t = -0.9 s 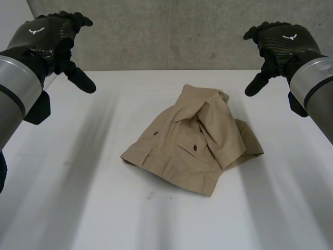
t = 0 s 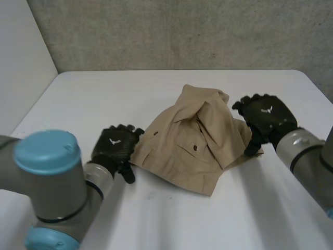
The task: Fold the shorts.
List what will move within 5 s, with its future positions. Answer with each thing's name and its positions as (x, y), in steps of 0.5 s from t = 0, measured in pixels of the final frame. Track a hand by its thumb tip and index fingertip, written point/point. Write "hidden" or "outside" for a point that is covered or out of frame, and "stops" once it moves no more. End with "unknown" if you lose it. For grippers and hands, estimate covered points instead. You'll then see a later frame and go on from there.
khaki shorts: (191, 140) (171, 135) (153, 120) (152, 118) (164, 144) (164, 144) (164, 143) (164, 143) (164, 143) (165, 141) (166, 139)
left black-gloved robot hand: (131, 181)/(143, 131) (112, 145)/(111, 106) (127, 111)/(124, 76) (167, 102)/(175, 53) (143, 130)/(154, 72) (102, 156)/(109, 103) (97, 165)/(103, 113) (88, 157)/(94, 111) (86, 160)/(91, 113) (88, 161)/(93, 118) (98, 158)/(101, 126)
right black-gloved robot hand: (248, 154)/(234, 107) (247, 161)/(233, 113) (247, 166)/(233, 118) (250, 164)/(237, 115) (245, 165)/(231, 119) (241, 145)/(227, 110) (243, 117)/(235, 89) (184, 178)/(173, 134) (144, 207)/(130, 165) (163, 187)/(153, 157) (192, 174)/(179, 142)

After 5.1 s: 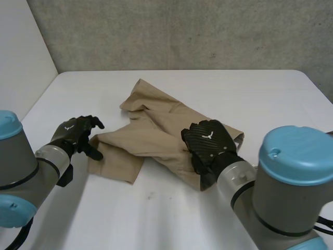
khaki shorts: (166, 139) (166, 136) (166, 134) (166, 132) (167, 129) (174, 121) (167, 54) (170, 118) (176, 166) (180, 165) (177, 167)
left black-gloved robot hand: (100, 158)/(102, 127) (101, 149)/(105, 120) (102, 140)/(107, 112) (102, 131)/(110, 105) (105, 116)/(113, 92) (112, 80)/(120, 57) (106, 34)/(110, 18) (120, 140)/(127, 121) (118, 207)/(127, 194) (126, 169)/(137, 151) (113, 141)/(136, 105)
right black-gloved robot hand: (197, 171)/(185, 139) (205, 157)/(194, 129) (212, 144)/(203, 119) (219, 130)/(211, 109) (226, 112)/(219, 93) (228, 73)/(220, 52) (237, 29)/(232, 12) (227, 127)/(216, 107) (244, 189)/(236, 179) (245, 178)/(236, 167) (242, 186)/(232, 175)

